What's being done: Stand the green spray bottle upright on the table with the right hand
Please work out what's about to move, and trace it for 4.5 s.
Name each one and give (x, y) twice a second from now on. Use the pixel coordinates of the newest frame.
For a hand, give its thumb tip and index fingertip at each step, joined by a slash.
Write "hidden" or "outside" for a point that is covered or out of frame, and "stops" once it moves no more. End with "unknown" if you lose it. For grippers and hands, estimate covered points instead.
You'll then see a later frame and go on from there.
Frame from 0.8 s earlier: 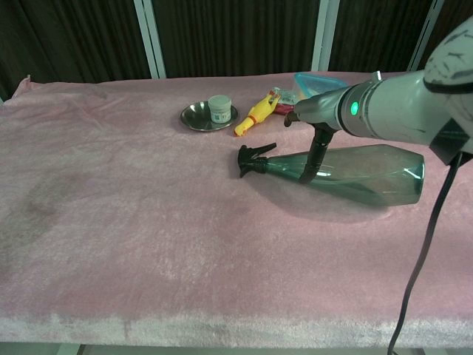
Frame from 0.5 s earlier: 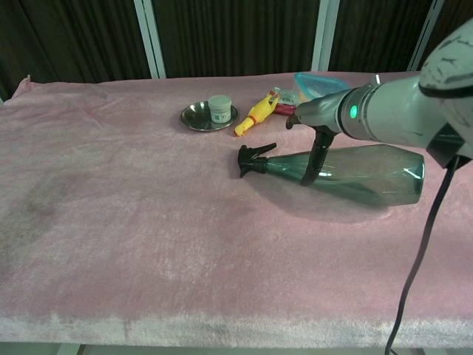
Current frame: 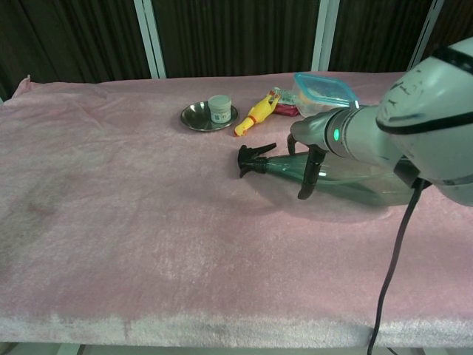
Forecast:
green spray bottle: (341, 173) (349, 187) (325, 140) (312, 101) (338, 101) (334, 111) (335, 118) (342, 120) stops
five-fingered robot hand: (302, 197)/(292, 154) (299, 195)/(304, 167) (283, 138)/(296, 104) (279, 90)/(299, 49) (315, 80)/(334, 41) (318, 91)/(335, 57) (322, 107)/(332, 76) (334, 122)/(344, 71) (394, 138)/(397, 57) outside

